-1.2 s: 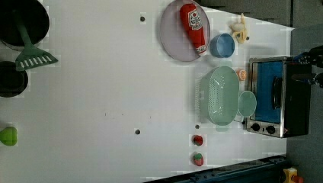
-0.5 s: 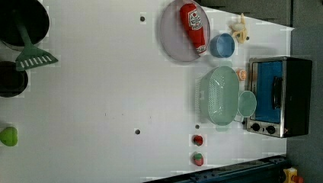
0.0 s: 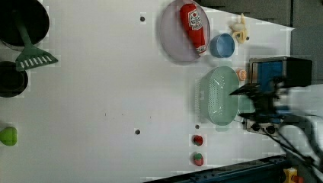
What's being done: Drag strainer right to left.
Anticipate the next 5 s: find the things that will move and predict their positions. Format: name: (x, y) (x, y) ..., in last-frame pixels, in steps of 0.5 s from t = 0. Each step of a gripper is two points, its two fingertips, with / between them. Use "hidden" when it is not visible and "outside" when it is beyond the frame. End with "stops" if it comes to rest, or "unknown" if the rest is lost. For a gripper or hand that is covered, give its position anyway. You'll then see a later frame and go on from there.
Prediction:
green oval strainer: (220, 96) (220, 96) (219, 95) (210, 95) (202, 97) (188, 95) (173, 96) (157, 96) (147, 94) (136, 93) (128, 92)
black robot gripper: (230, 94)/(238, 115) (217, 87)/(220, 109) (209, 84)/(208, 105) (199, 86)/(201, 108) (188, 89)/(192, 111) (174, 84)/(177, 107) (156, 84)/(160, 109) (137, 85)/(141, 110) (126, 80)/(128, 106) (114, 77)/(116, 105) (125, 75)/(130, 103)

